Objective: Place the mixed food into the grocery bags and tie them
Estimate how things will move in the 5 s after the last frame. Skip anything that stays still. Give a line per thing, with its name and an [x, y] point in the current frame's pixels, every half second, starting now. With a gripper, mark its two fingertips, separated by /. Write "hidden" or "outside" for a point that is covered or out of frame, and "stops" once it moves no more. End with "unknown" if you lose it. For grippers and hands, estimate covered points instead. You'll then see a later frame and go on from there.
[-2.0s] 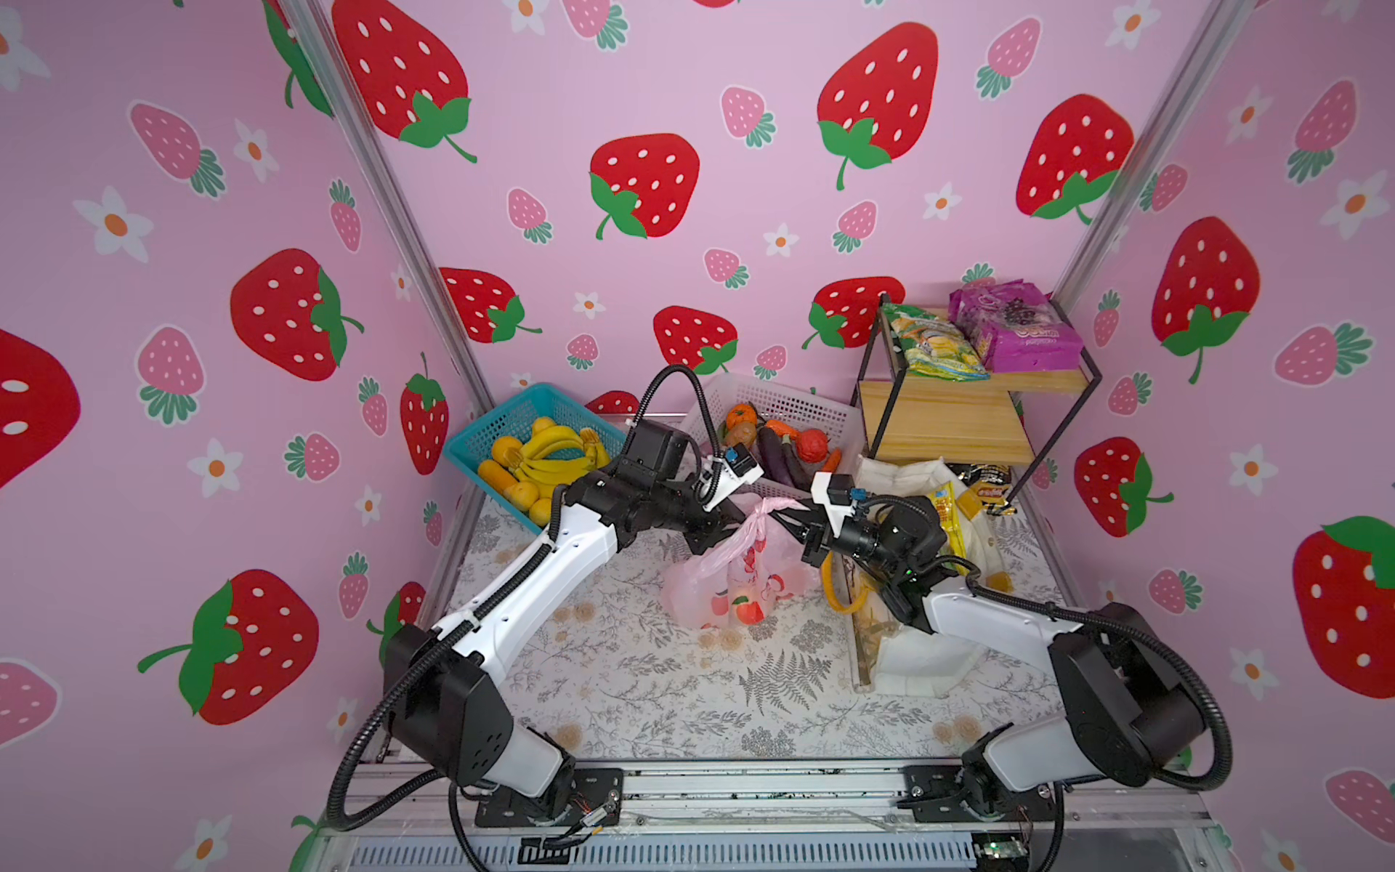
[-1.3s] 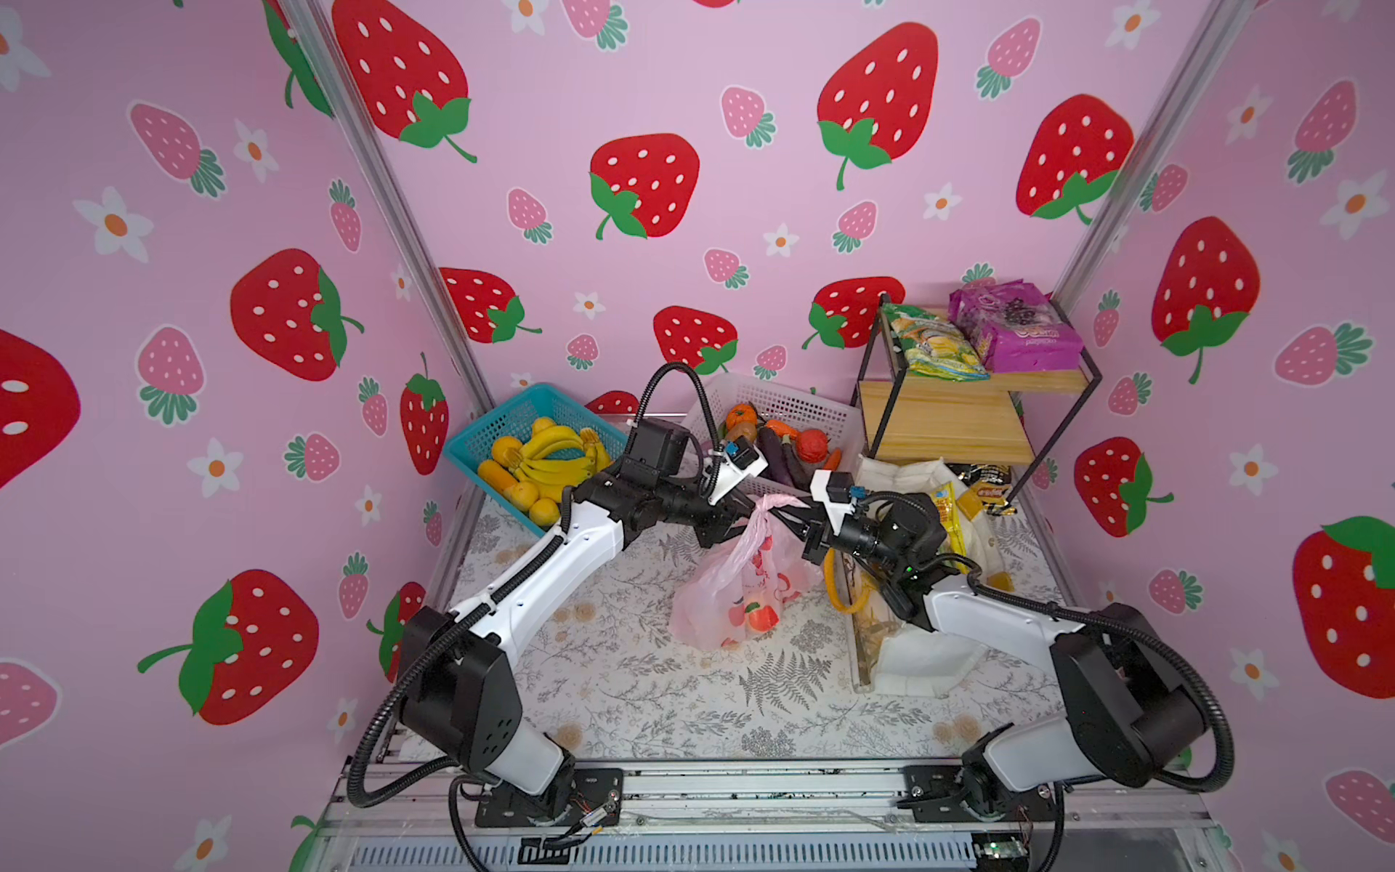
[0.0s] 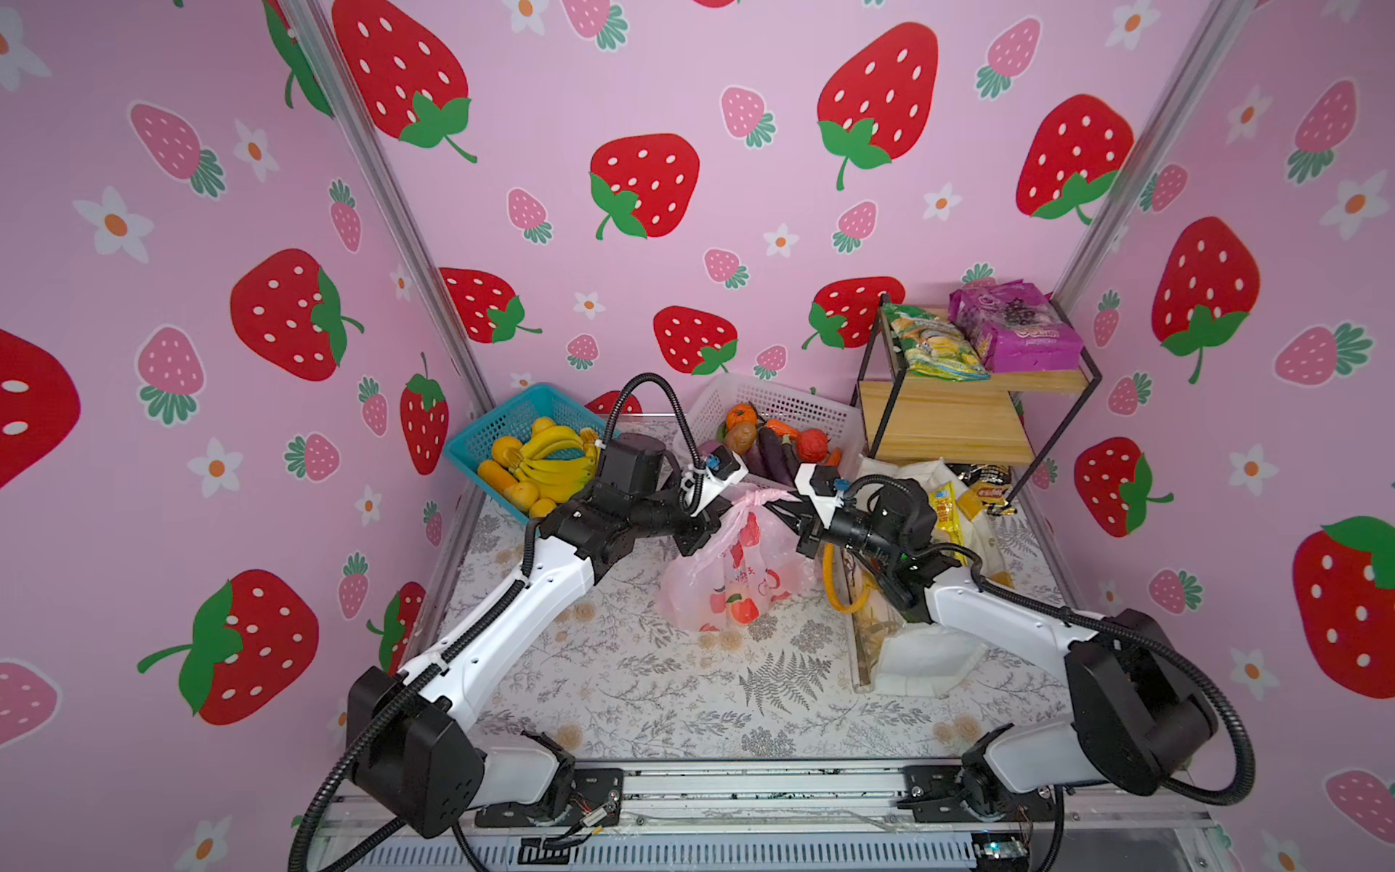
robot's right gripper: [761, 496]/[761, 496] [759, 494]/[759, 494] [754, 491]/[754, 491] [755, 491]/[755, 491] [755, 493]/[755, 493] [755, 495]/[755, 495] [754, 490]/[754, 490] [751, 495]/[756, 487] [774, 514]/[806, 480] [801, 533]/[821, 514] [794, 517]/[803, 508]

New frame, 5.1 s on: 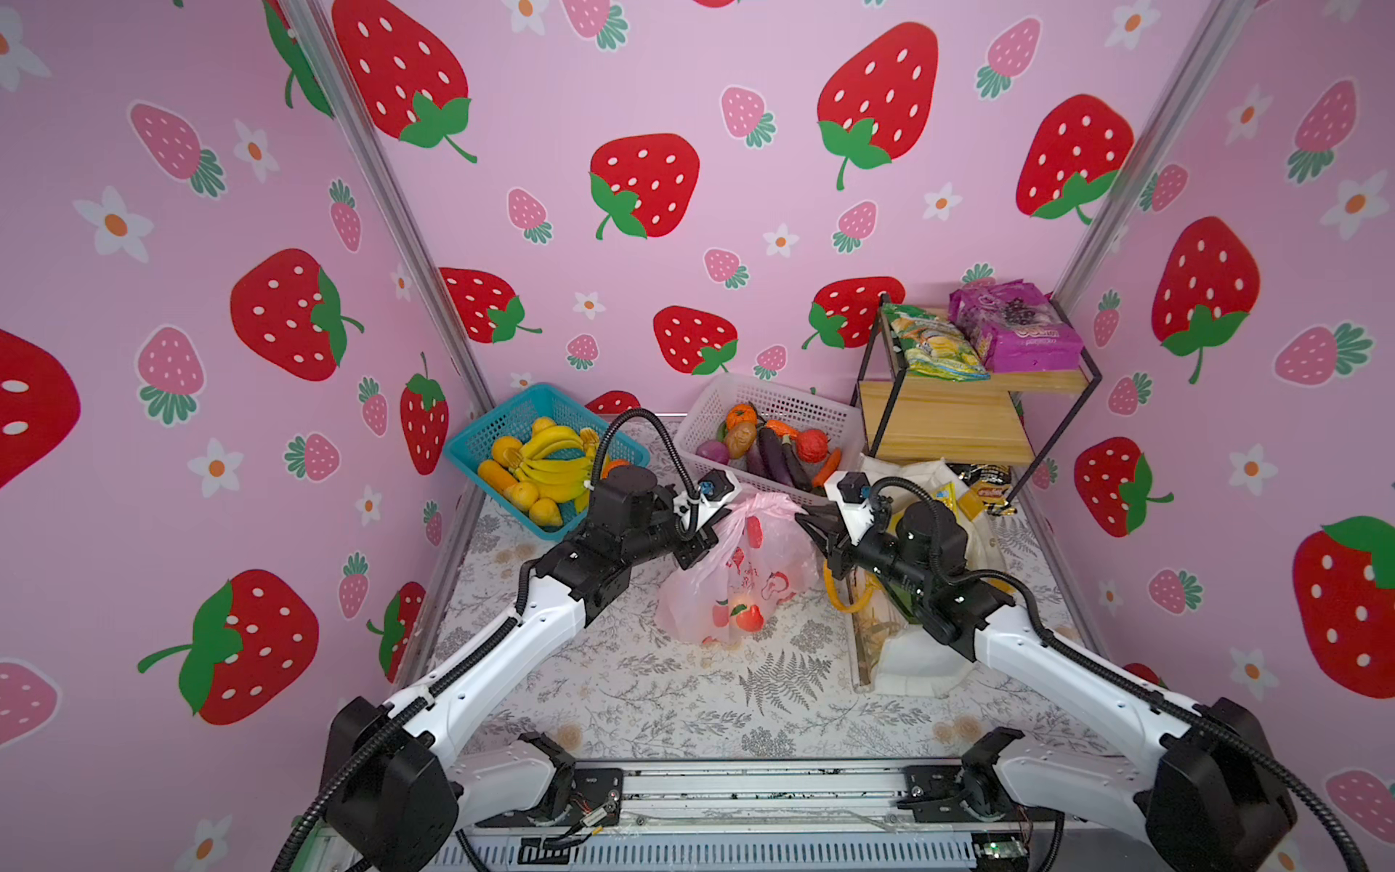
pink plastic bag: [737, 573] [737, 569] [723, 565] [693, 549] [689, 555] [682, 560] [684, 573] [682, 567] [782, 481] [886, 467] [904, 507]
robot's left gripper: [730, 510]/[730, 510] [716, 501]/[716, 501] [667, 501]/[667, 501] [599, 521]/[599, 521] [601, 525]/[611, 523] [578, 511]/[612, 500] [571, 513]/[608, 501] [572, 513]/[607, 500] [609, 514]/[638, 504] [772, 553]/[805, 557] [859, 549]/[878, 550]
robot's right gripper: [795, 516]/[801, 510] [814, 517]/[814, 517] [820, 518]/[820, 518] [815, 526]/[815, 526] [813, 525]/[819, 522] [707, 549]/[731, 501] [670, 554]/[677, 523] [692, 544]/[692, 543] [806, 442]/[806, 441] [967, 449]/[968, 449] [945, 482]/[946, 482]

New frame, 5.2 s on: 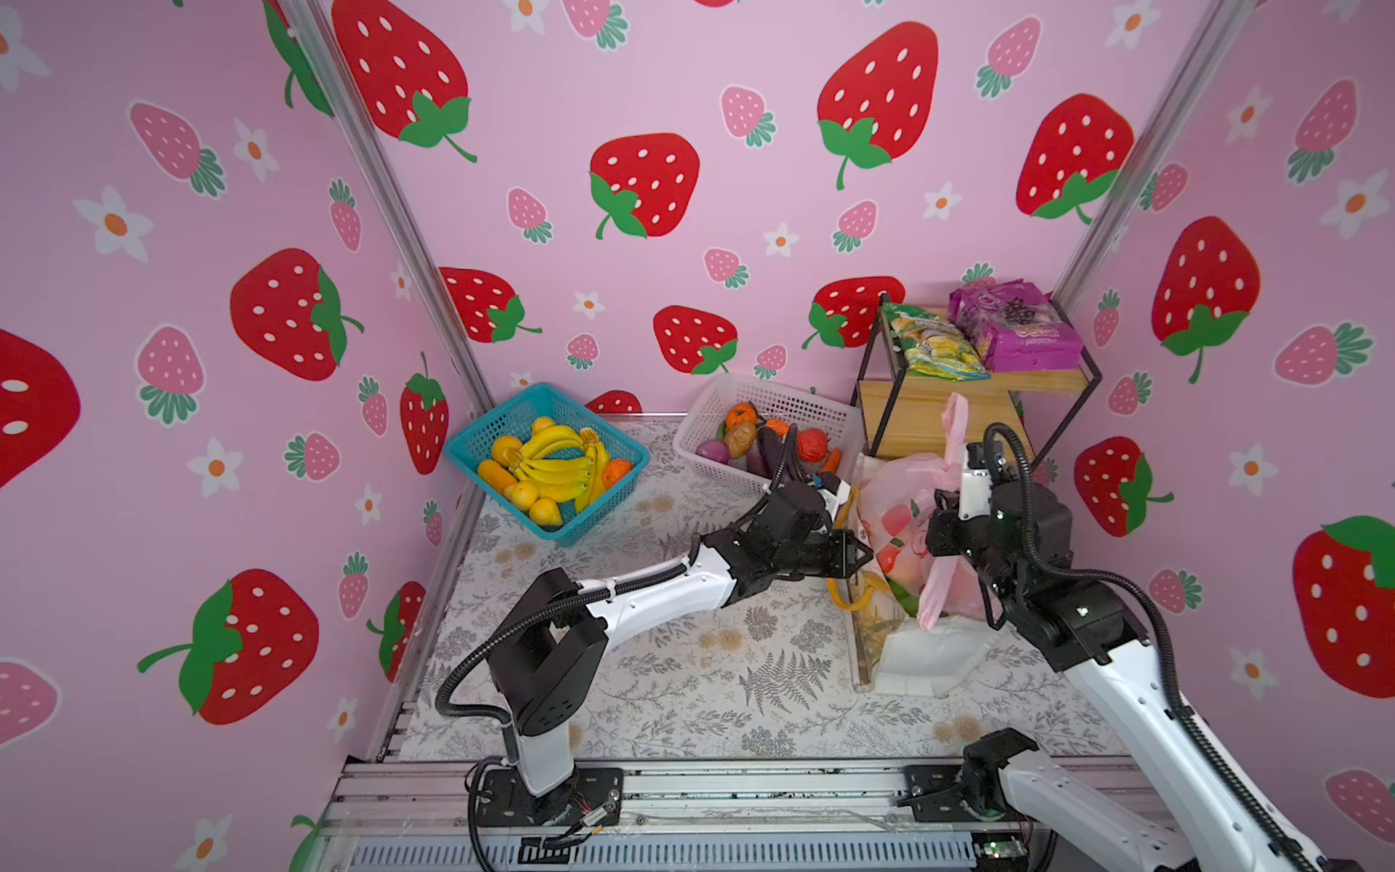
pink plastic bag: [911, 523] [883, 533] [874, 540] [876, 544] [875, 547] stops
white tote bag with yellow handles: [915, 580] [897, 586] [888, 589] stops
robot's left gripper: [868, 553]/[873, 553] [842, 553]/[843, 553] [830, 553]/[830, 553] [826, 554]/[826, 554] stops
robot's right gripper: [939, 492]/[940, 492] [878, 537]/[879, 537] [839, 566]/[852, 563] [856, 508]/[878, 505] [840, 534]/[859, 531] [891, 542]/[912, 543] [869, 553]/[896, 554] [863, 564]/[890, 549] [853, 591]/[862, 584] [842, 556]/[842, 556] [822, 558]/[837, 554]

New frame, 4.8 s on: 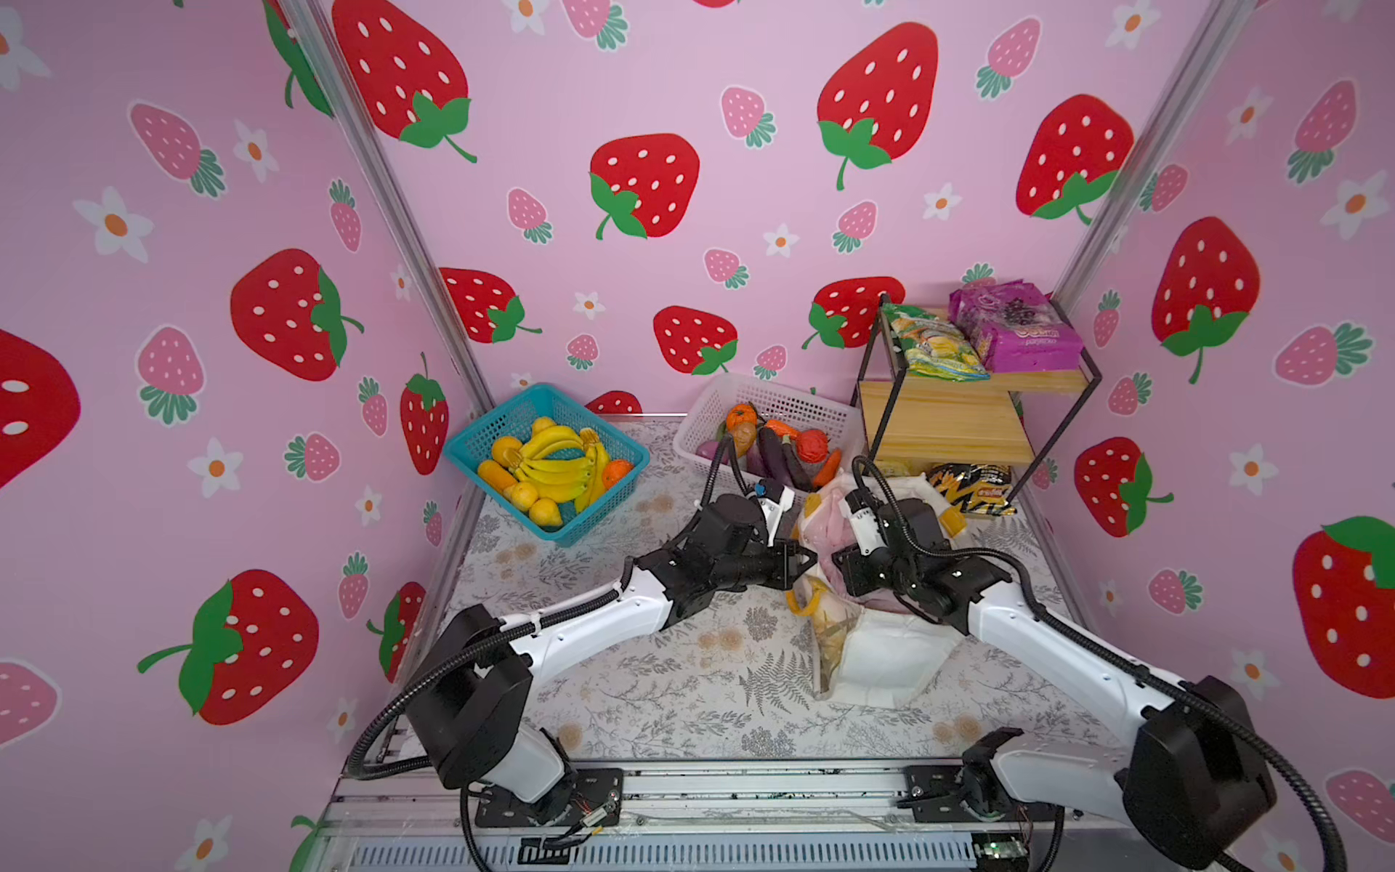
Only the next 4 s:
pink plastic bag: [865, 547] [865, 549] [837, 554] [799, 553] stops
white tote bag with yellow handles: [881, 591] [881, 591] [852, 588] [811, 586] [796, 589] stops
robot's left gripper: [816, 558]/[817, 558] [818, 558]/[818, 558] [786, 556]/[786, 556] [723, 556]/[723, 556] [670, 540]/[705, 536] [550, 522]/[607, 512] [538, 543]/[591, 533] [552, 550]/[602, 543] [558, 543]/[608, 540]
robot's right gripper: [834, 558]/[839, 557] [821, 555]/[850, 546] [862, 500]/[908, 493] [886, 482]/[936, 481] [897, 487]/[953, 495] [913, 520]/[968, 529] [910, 521]/[965, 526] [924, 533]/[979, 541] [926, 530]/[980, 539]

